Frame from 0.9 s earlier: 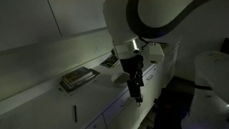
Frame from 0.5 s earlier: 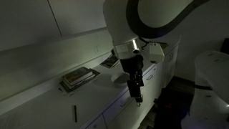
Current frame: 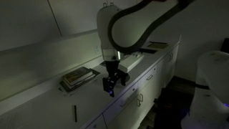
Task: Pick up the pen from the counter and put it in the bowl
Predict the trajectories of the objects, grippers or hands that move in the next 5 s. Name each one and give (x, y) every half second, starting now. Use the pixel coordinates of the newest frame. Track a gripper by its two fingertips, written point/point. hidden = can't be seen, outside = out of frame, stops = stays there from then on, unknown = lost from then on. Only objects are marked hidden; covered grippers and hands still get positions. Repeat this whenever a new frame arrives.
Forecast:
black pen: (76, 114) (76, 114) (76, 114) (76, 114) (76, 114) (78, 106) (80, 98) (85, 91) (102, 83) (118, 75) (124, 73)
gripper: (123, 85)/(113, 96) (103, 90)/(90, 96) (86, 100)/(72, 106) (80, 103)/(67, 109) (78, 107)/(68, 112) (74, 110)/(71, 112) (71, 103)/(69, 104) (88, 86)/(86, 87) (116, 74)/(114, 74) (129, 68)/(127, 68) (127, 69)/(125, 69)

